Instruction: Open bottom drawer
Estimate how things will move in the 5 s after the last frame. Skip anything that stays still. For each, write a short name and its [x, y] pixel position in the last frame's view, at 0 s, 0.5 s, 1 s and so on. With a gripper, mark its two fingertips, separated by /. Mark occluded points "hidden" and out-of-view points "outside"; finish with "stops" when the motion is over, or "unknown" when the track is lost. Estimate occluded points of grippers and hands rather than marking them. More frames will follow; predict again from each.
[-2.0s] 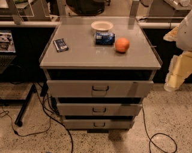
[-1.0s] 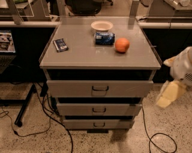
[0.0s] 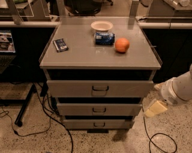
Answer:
robot gripper with yellow fingers: [145, 116]/[155, 87] [146, 105]/[149, 95] [147, 103]/[148, 101] [148, 108]/[148, 105] [148, 116]/[149, 114] [139, 126]/[140, 124] [135, 126]/[136, 124] [135, 126]/[135, 124] [134, 127]/[134, 125] [130, 128]/[131, 126] [129, 128]/[129, 126]

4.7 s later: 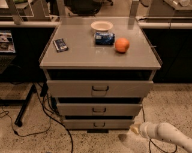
robot gripper with yellow fingers: [130, 128]/[131, 126] [128, 128]/[129, 126] [127, 129]/[128, 127] [127, 130]/[128, 128] [126, 130]/[127, 128] [124, 128]/[124, 126] [122, 125]/[122, 123] [121, 123]/[121, 121] [120, 121]/[121, 120] stops

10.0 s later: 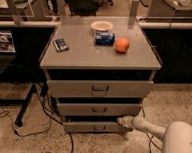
robot gripper with yellow fingers: [117, 120]/[118, 119] [120, 122]/[120, 121] [122, 124]/[122, 123] [124, 127]/[123, 125] [123, 127]/[122, 126] [123, 126]/[122, 125] [123, 127]/[122, 125] [122, 127]/[122, 125] [121, 127]/[121, 124] stops

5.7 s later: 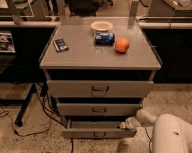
gray drawer with black handle: [99, 128] [99, 130] [99, 131] [100, 131] [100, 131] [100, 131] [99, 132] [100, 133] [100, 136] [100, 138] [100, 138]
robot gripper with yellow fingers: [120, 128]/[120, 126] [126, 130]/[126, 128] [130, 133]/[129, 131] [130, 135]/[129, 133] [128, 134]/[127, 132] [126, 133]/[125, 131] [126, 134]/[125, 132] [127, 136]/[126, 135] [128, 140]/[127, 138] [130, 143]/[129, 141] [132, 146]/[131, 145]

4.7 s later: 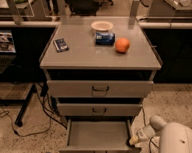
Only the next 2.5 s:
robot gripper with yellow fingers: [131, 144]/[129, 143] [133, 146]/[131, 145] [133, 147]/[132, 145] [133, 136]/[132, 134] [132, 131]/[136, 130] [130, 130]/[139, 129]

